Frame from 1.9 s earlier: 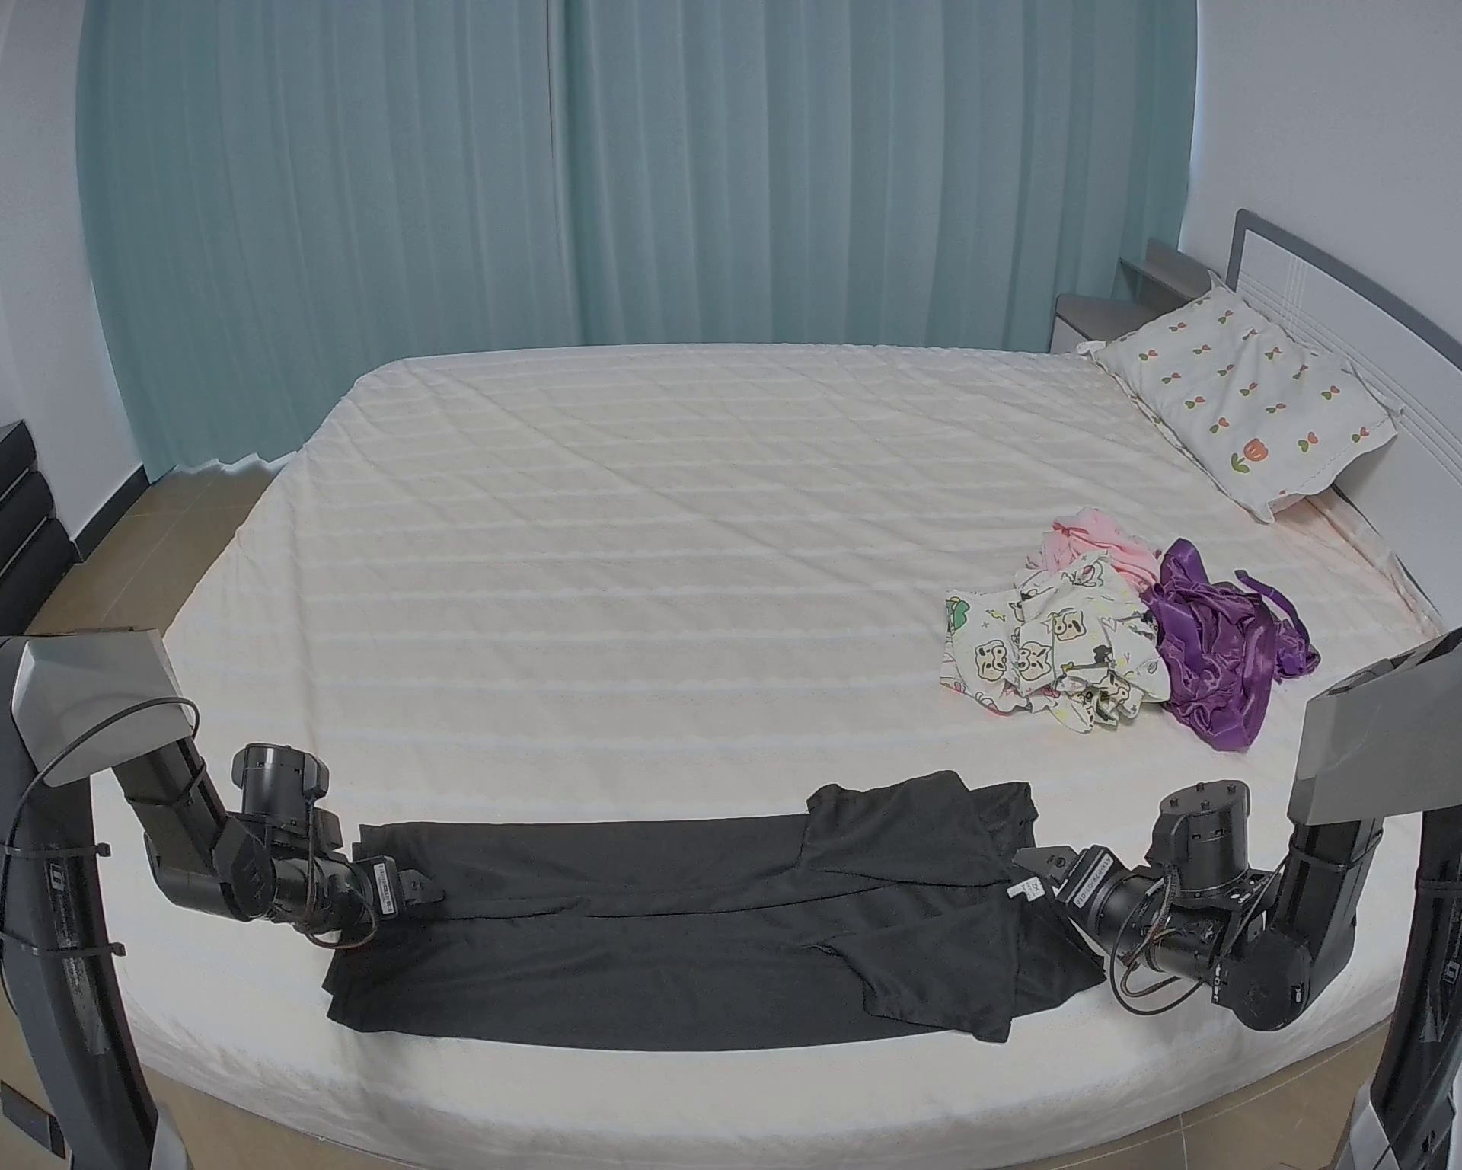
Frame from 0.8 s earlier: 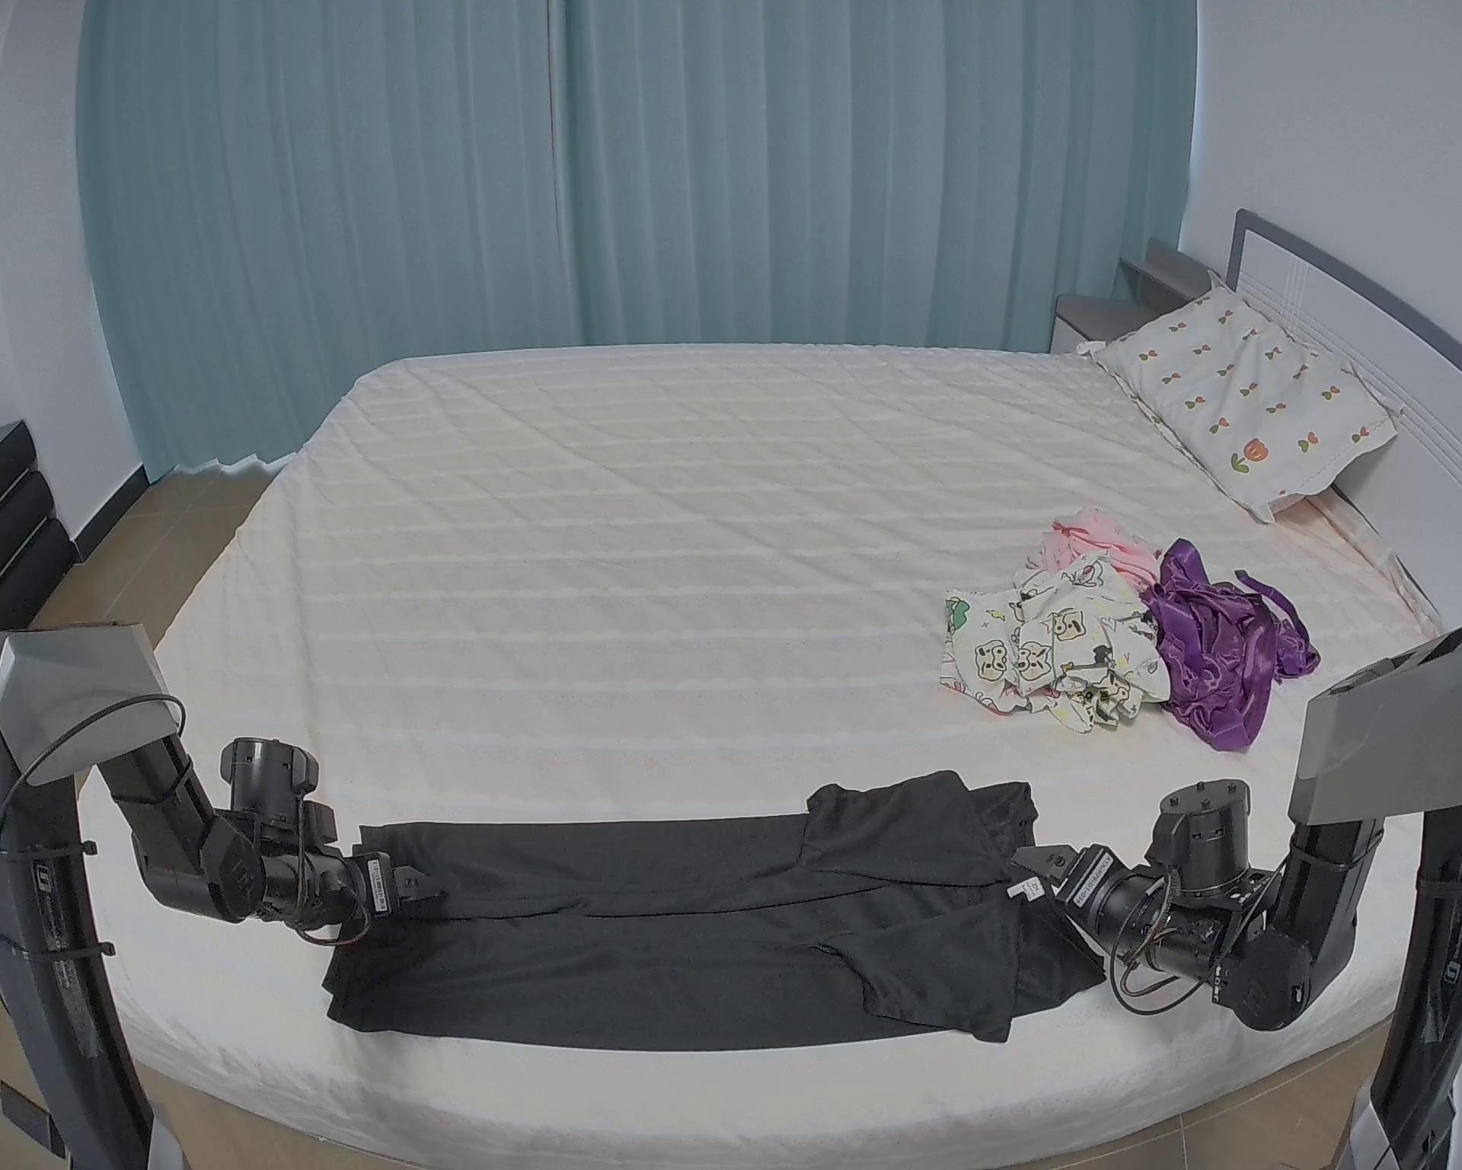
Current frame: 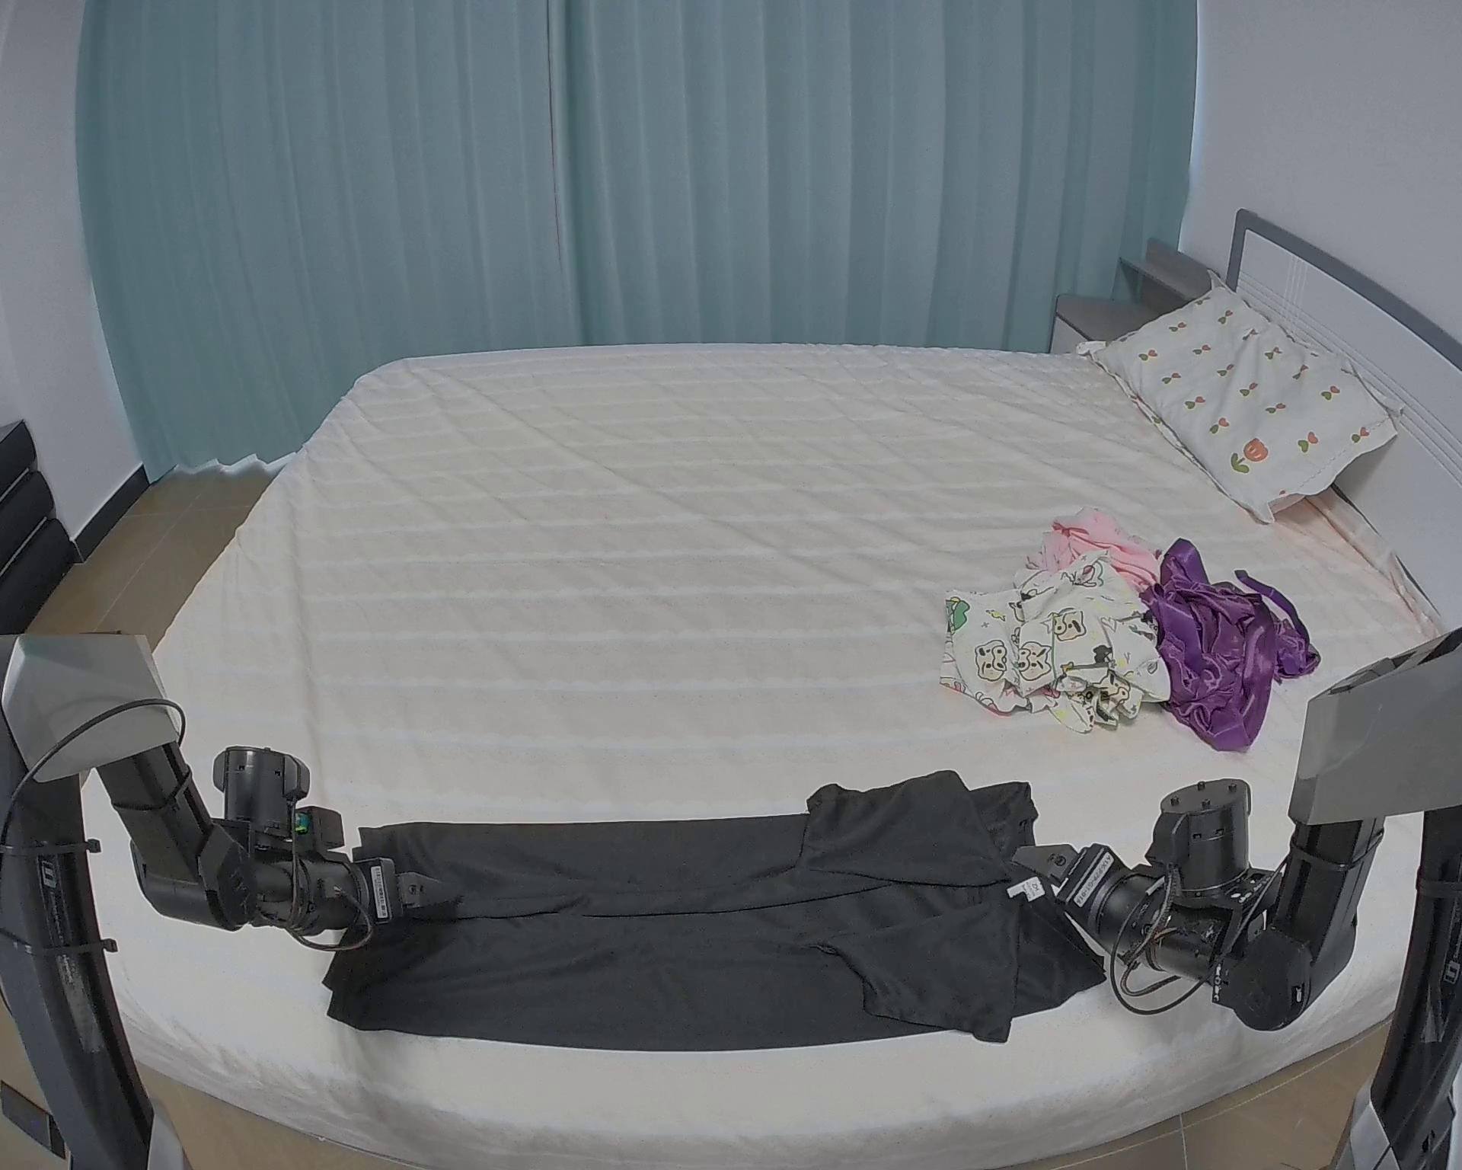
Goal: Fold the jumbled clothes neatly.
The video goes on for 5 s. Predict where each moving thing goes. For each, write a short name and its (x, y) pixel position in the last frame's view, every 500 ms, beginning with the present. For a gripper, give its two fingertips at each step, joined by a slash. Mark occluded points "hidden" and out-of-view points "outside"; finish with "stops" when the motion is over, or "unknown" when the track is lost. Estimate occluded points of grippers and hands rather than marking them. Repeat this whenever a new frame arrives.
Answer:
black T-shirt: (726, 923) (726, 923) (726, 923) (726, 923) (726, 923) (715, 925) (672, 930) (621, 935) (622, 934) (609, 934) (562, 932)
robot's left gripper: (372, 903)/(448, 893) (364, 891)/(441, 883) (358, 895)/(435, 892) (379, 898)/(452, 893) (404, 898)/(434, 897) (391, 889)/(398, 889) (322, 875)/(328, 873) (271, 866)/(276, 863) (309, 866)/(315, 862) (372, 866)/(380, 862) (473, 855)/(482, 851)

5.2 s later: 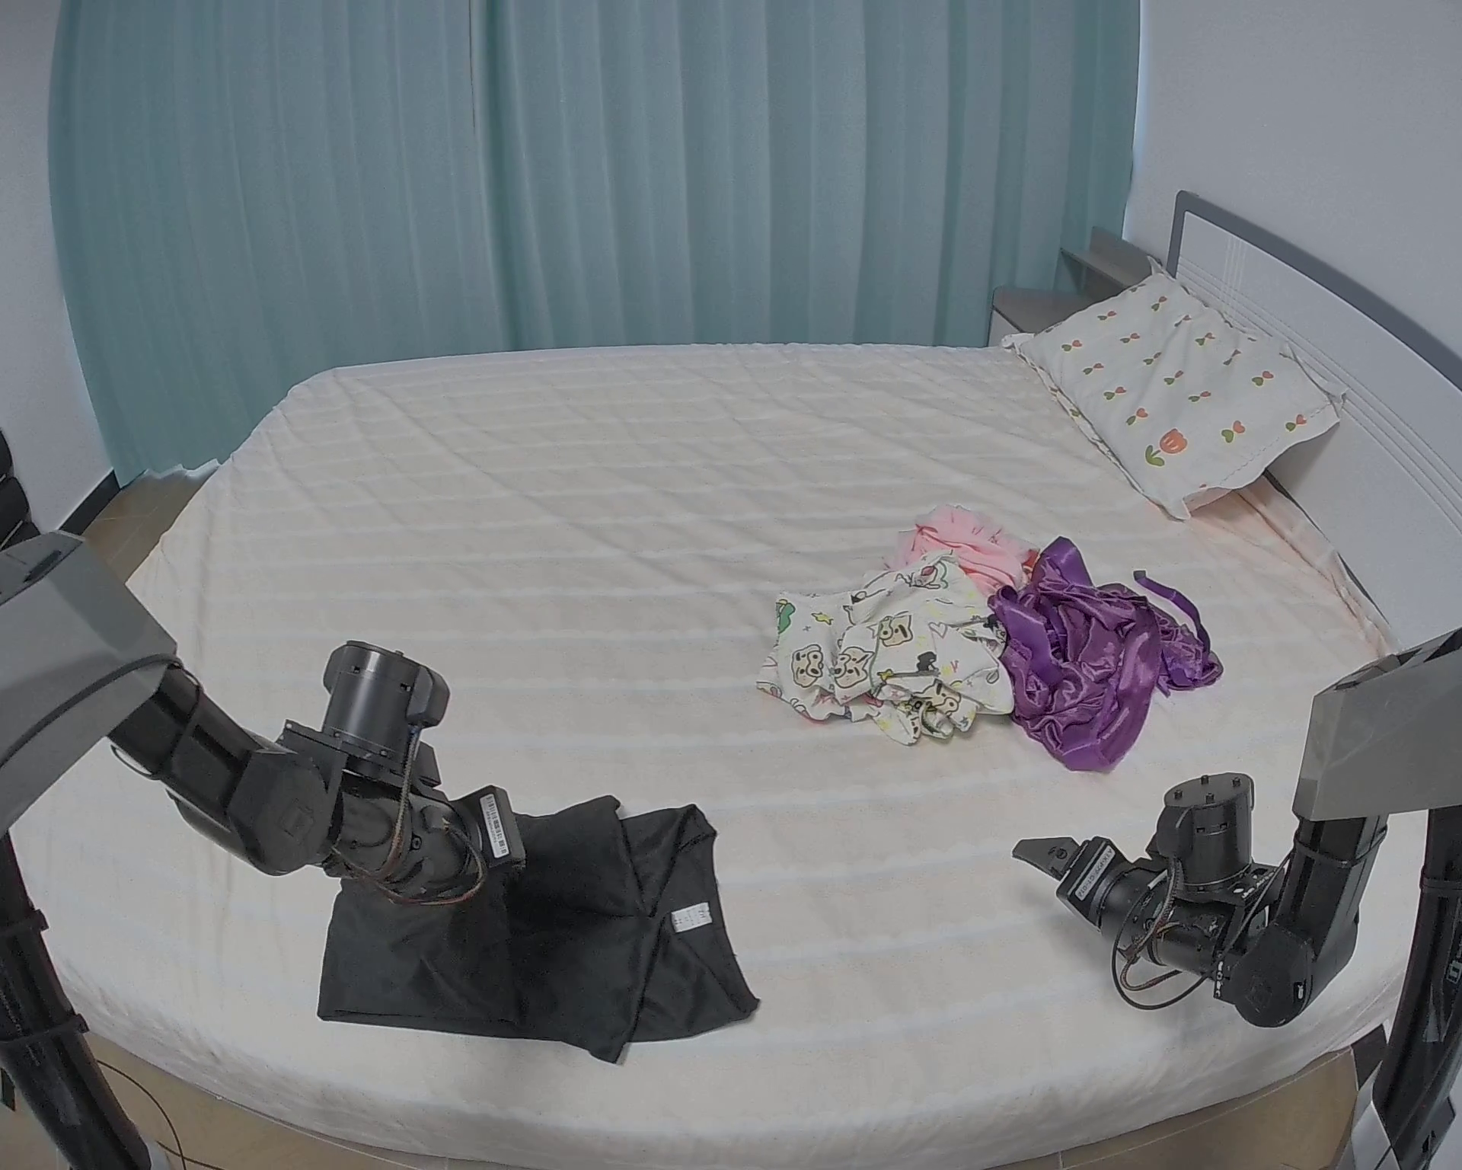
black T-shirt: (537, 930) (475, 937) (475, 946) (475, 944) (485, 911) (516, 911) (606, 918) (689, 926) (708, 931) stops
robot's left gripper: (508, 862)/(518, 858) (554, 865)/(564, 862) (537, 886)/(632, 841) (513, 892)/(605, 831) (471, 915)/(542, 836) (425, 903)/(479, 816) (392, 898)/(441, 815) stops
robot's right gripper: (1021, 847)/(1080, 907) (1020, 847)/(1080, 907) (1020, 849)/(1079, 909) (1019, 851)/(1079, 910) (1010, 854)/(1072, 911) (935, 856)/(1019, 895) (817, 807)/(918, 835) (751, 807)/(856, 801) (797, 807)/(827, 805) (844, 777)/(850, 778) (825, 761)/(911, 783)

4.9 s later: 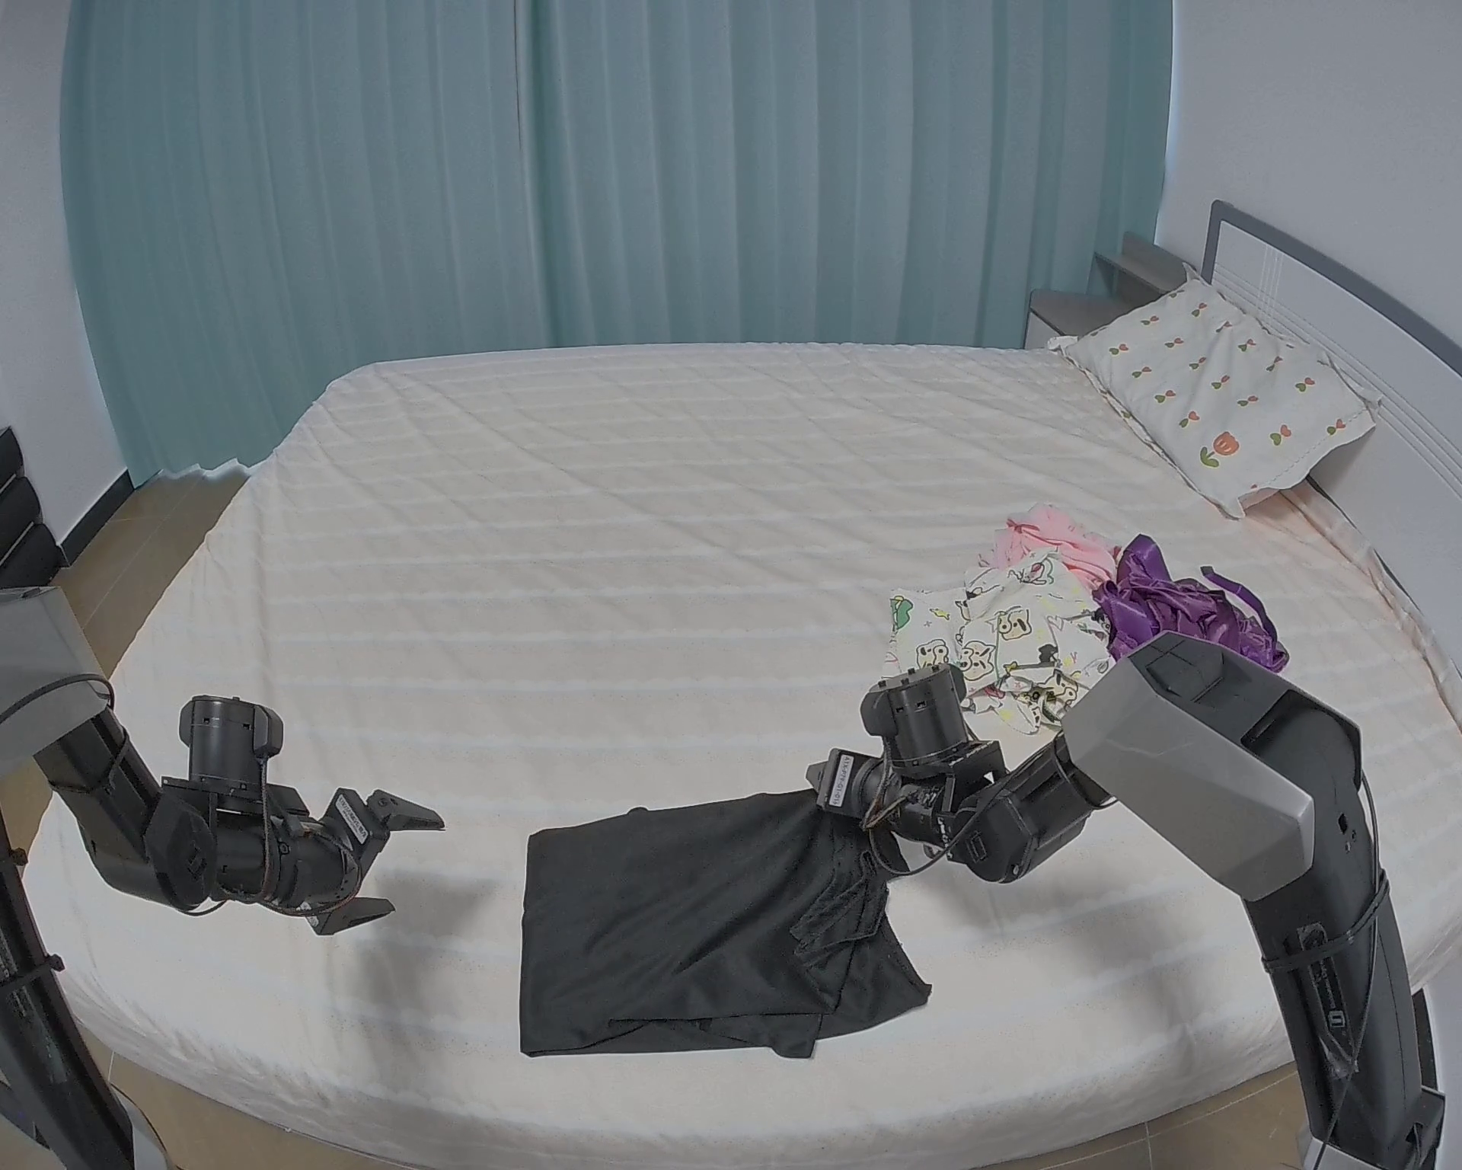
robot's right gripper: (824, 765)/(888, 780) (825, 841)/(925, 847) (802, 933)/(905, 898) (883, 954)/(986, 916) (925, 940)/(1027, 904) (818, 951)/(923, 909) (876, 959)/(976, 915) (921, 951)/(1023, 909) (897, 904)/(1003, 876) (819, 781)/(919, 791) (802, 781)/(890, 807)

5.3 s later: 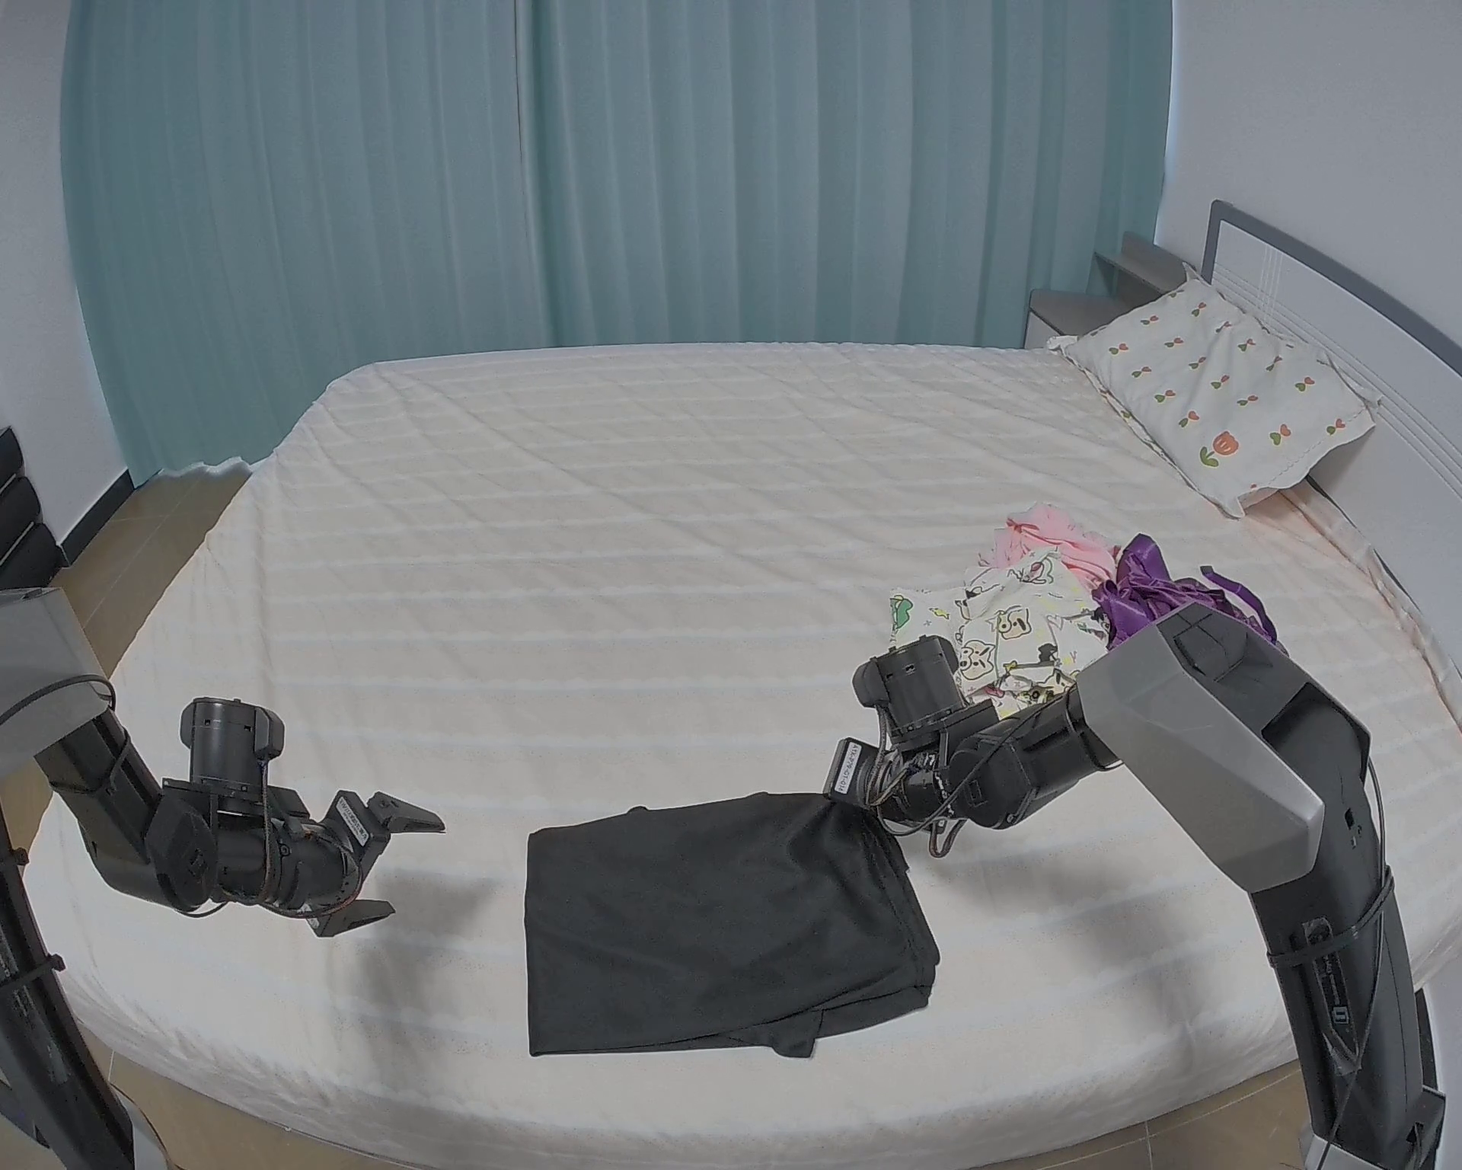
robot's left gripper: (390, 906)/(438, 825) (390, 906)/(438, 825) (390, 906)/(438, 826) (390, 906)/(439, 825) (390, 905)/(439, 825) (390, 905)/(438, 825) (390, 907)/(439, 826) (457, 924)/(528, 856) (509, 919)/(599, 888) (543, 908)/(635, 889) (568, 919)/(653, 903)
robot's right gripper: (855, 786)/(864, 789) (875, 782)/(881, 784) (854, 777)/(941, 812) (869, 900)/(960, 898) (895, 930)/(923, 927) (932, 962)/(937, 962) (894, 950)/(983, 941) (908, 868)/(1001, 887) (911, 862)/(991, 898) (932, 876)/(1005, 913) (932, 872)/(1004, 909)

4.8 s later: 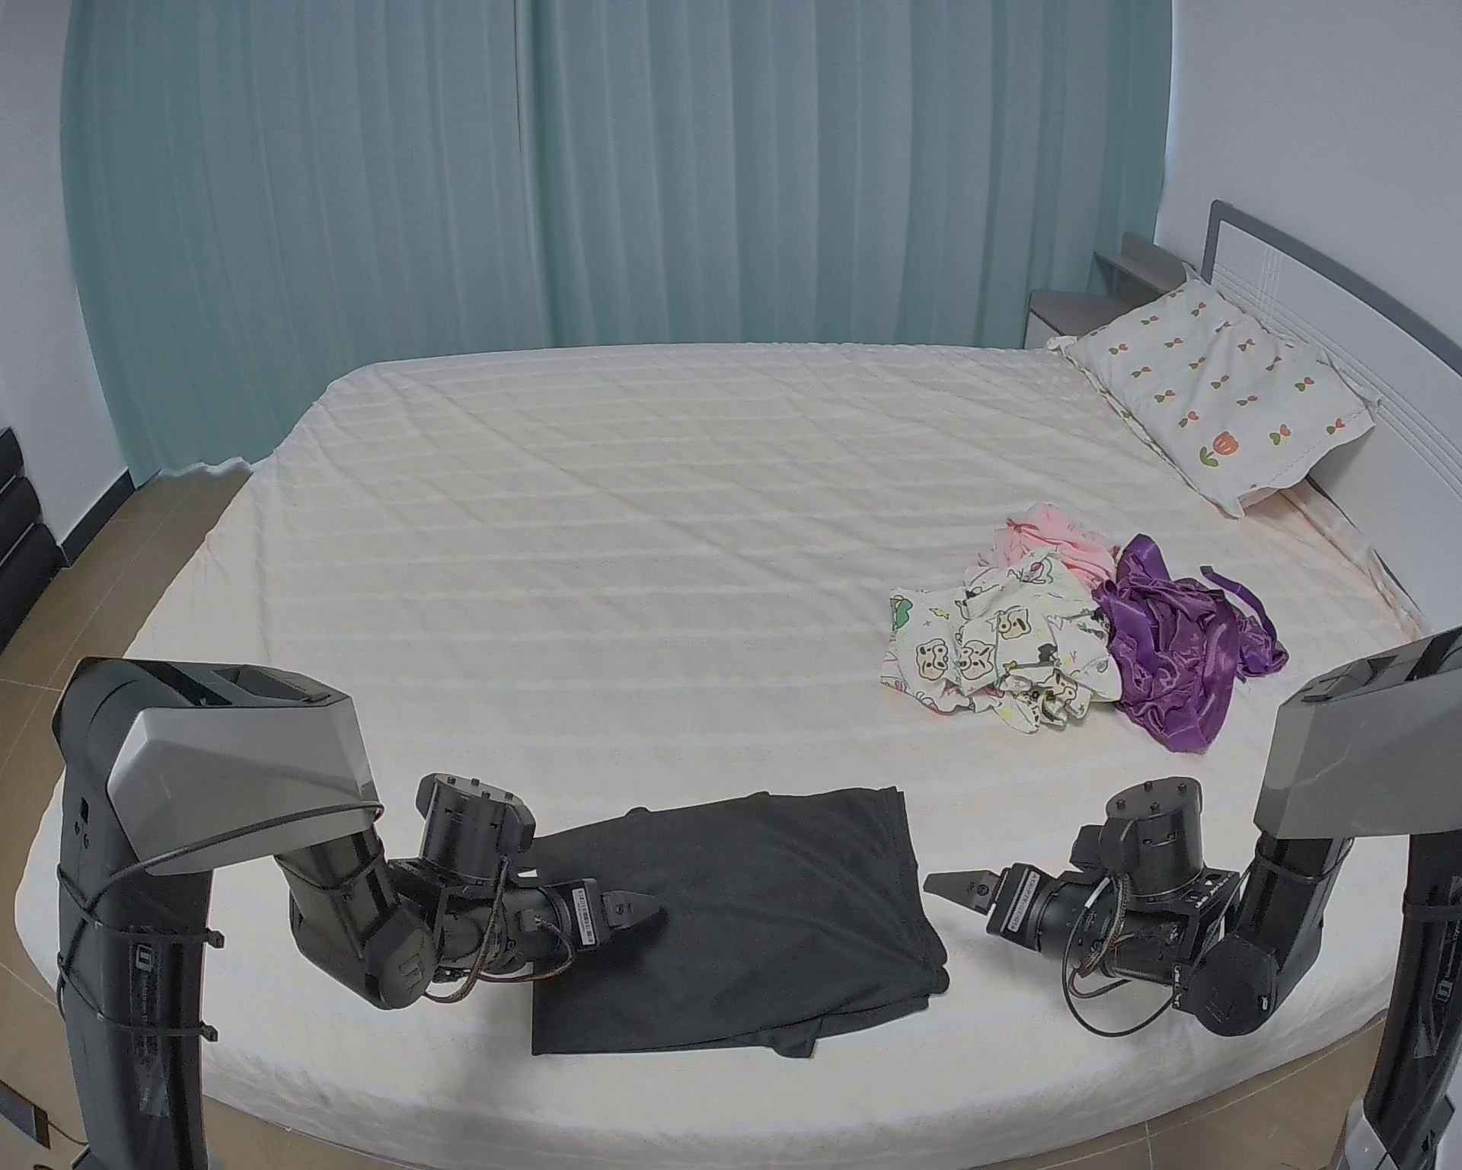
black T-shirt: (731, 923) (736, 923) (722, 923) (711, 925) (701, 927) (691, 927) (696, 923) stops
robot's left gripper: (561, 920)/(652, 904) (599, 912)/(606, 910) (571, 903)/(577, 902) (553, 892)/(559, 890) (531, 888)/(537, 886) (514, 887)/(520, 885) (481, 912)/(560, 885) (445, 903)/(511, 852) (415, 901)/(475, 844) stops
robot's right gripper: (931, 878)/(1005, 915) (933, 881)/(1004, 916) (933, 881)/(1004, 917) (933, 881)/(1004, 917) (933, 881)/(1004, 917) (932, 881)/(1003, 917) (916, 888)/(990, 921) (825, 930)/(919, 946) (798, 971)/(869, 964) (864, 970)/(870, 969) (880, 972)/(891, 969)

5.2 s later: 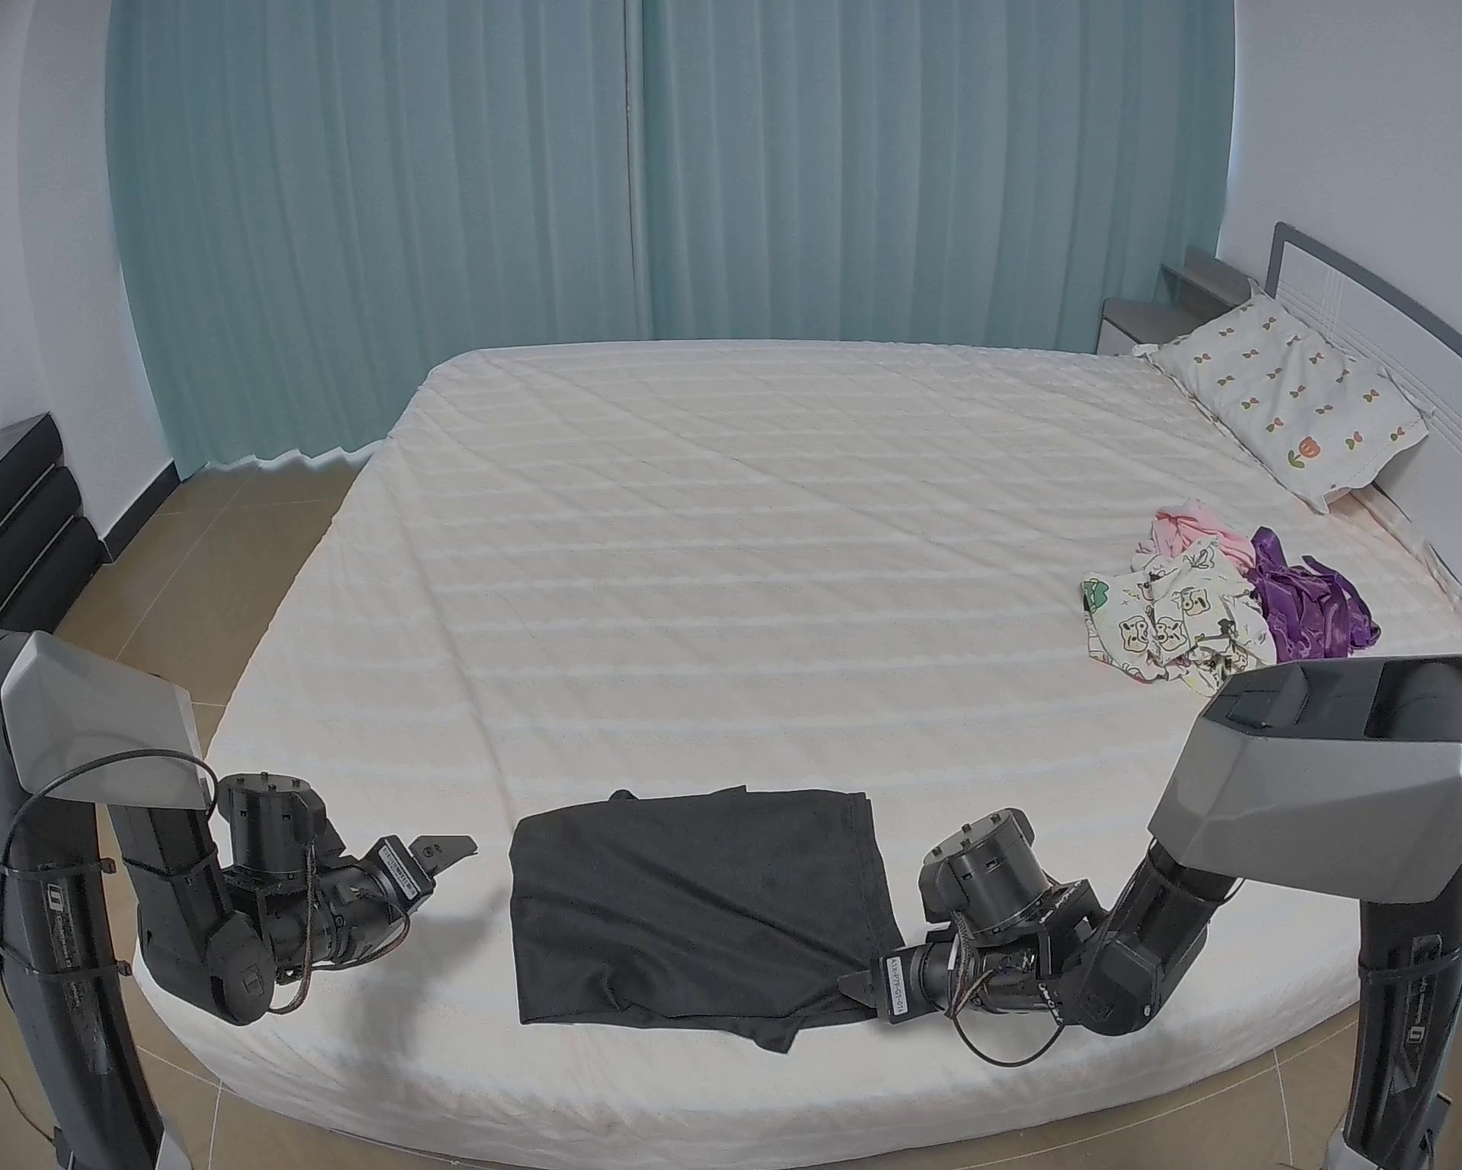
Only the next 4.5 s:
robot's left gripper: (412, 903)/(471, 845) (415, 906)/(475, 848) (416, 907)/(476, 849) (422, 911)/(482, 855) (422, 913)/(483, 857) (422, 914)/(483, 857) (391, 859)/(452, 800) (285, 821)/(343, 770) (192, 937)/(250, 936) (129, 990)/(204, 1049)
robot's right gripper: (847, 974)/(921, 956) (797, 839)/(896, 854) (791, 773)/(880, 806) (851, 774)/(855, 776) (870, 755)/(874, 758) (842, 731)/(915, 776) (934, 687)/(1016, 744) (1142, 653)/(1222, 708) (1341, 794)/(1398, 810) (1368, 944)/(1428, 924)

